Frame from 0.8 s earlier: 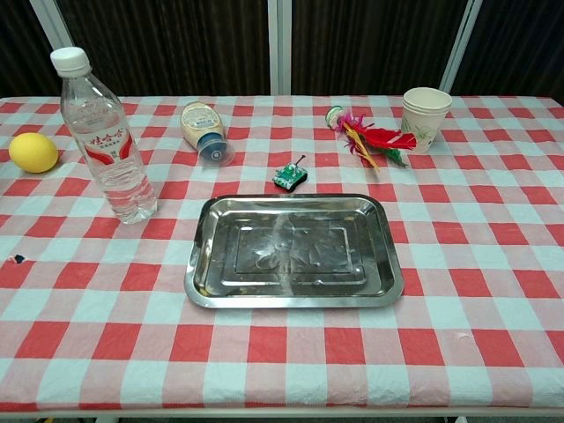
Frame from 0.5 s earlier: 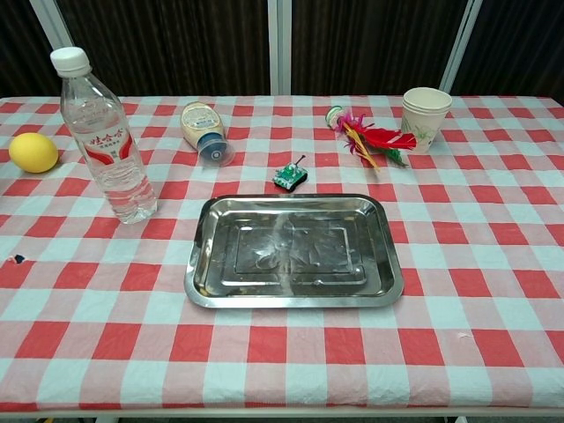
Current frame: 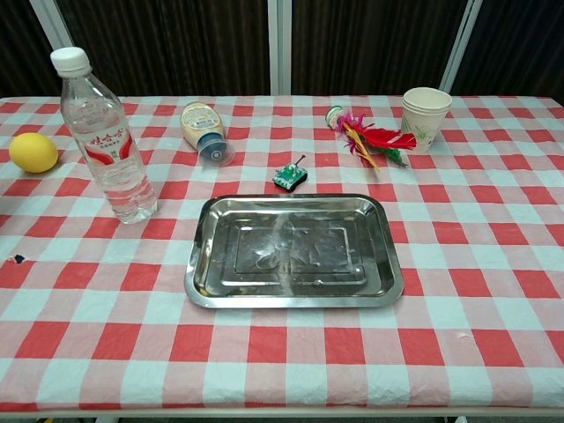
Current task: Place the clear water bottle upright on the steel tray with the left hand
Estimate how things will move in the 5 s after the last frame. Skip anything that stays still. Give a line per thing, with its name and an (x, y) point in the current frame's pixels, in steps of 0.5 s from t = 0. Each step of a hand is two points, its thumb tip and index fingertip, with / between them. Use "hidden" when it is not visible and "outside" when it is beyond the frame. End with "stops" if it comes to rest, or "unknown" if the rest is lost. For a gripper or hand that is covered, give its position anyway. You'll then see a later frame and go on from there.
clear water bottle: (106, 141) (106, 141) (112, 146) (115, 147) (112, 108) (117, 33) (110, 43) (129, 46) (177, 37) (131, 19) (123, 34)
left robot hand: outside (60, 128)/(32, 63) (107, 145)/(82, 89) (143, 151)/(120, 105) (140, 95)/(114, 63) (148, 20)/(119, 0) (143, 34)/(114, 0) (163, 35)/(134, 0) (209, 19)/(181, 0) (184, 12)/(156, 0) (178, 38)/(148, 0)

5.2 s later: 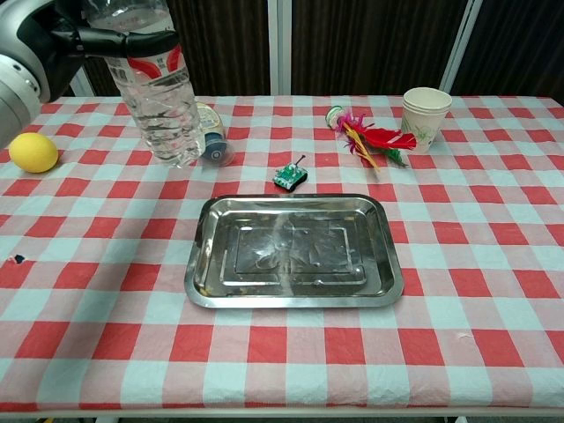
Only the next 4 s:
clear water bottle: (144, 55) (188, 128) (213, 160) (230, 165) (234, 169) (235, 173) stops
left robot hand: (178, 38)/(148, 0) (223, 115)/(194, 77) (246, 146)/(218, 108) (263, 151)/(234, 107) (266, 138)/(236, 79) (265, 110)/(240, 53) outside outside outside

